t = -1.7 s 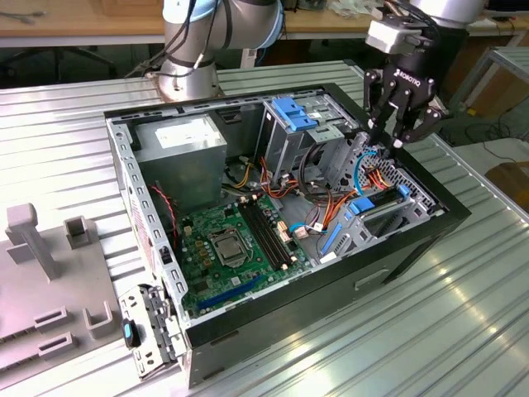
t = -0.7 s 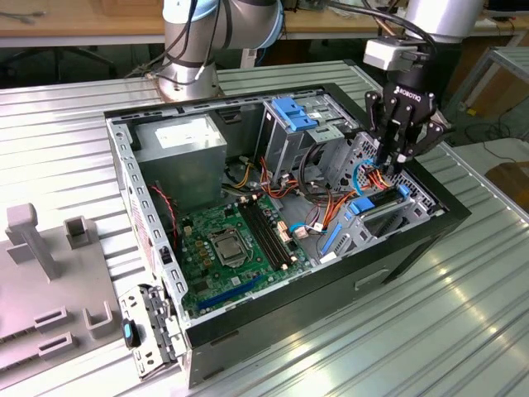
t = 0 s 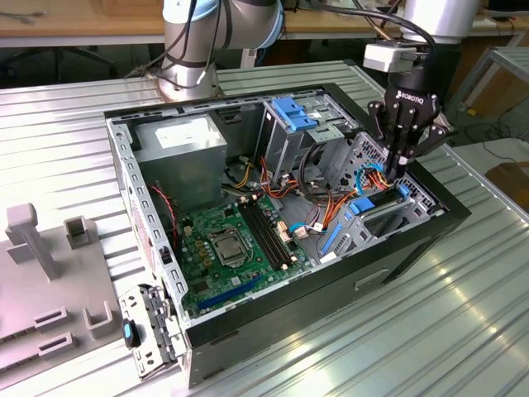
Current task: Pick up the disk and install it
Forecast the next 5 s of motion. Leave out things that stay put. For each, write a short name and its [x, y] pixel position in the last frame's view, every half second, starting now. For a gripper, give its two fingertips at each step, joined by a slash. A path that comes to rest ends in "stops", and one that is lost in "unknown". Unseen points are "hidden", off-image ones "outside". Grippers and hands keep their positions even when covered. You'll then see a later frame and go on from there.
gripper: [394, 171]/[397, 173] [391, 176]/[394, 178] [385, 176]/[388, 178] [381, 178]/[384, 180] [382, 178]/[385, 180] [383, 178]/[387, 180] [386, 181]/[389, 183] stops

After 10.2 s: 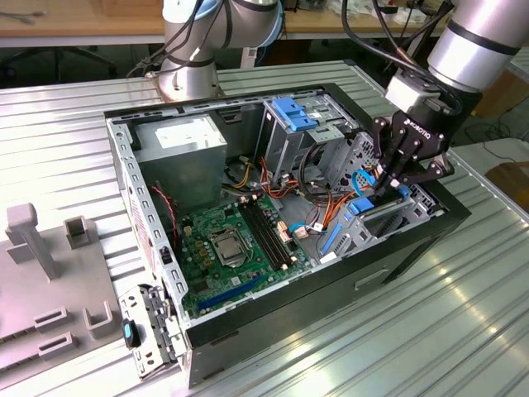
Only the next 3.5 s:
gripper: [380, 188]/[383, 191] [381, 188]/[384, 191] [385, 178]/[391, 184] [390, 177]/[391, 178] [390, 177]/[391, 177] [391, 177]/[391, 177] [397, 175]/[397, 176] [398, 175]/[398, 175]

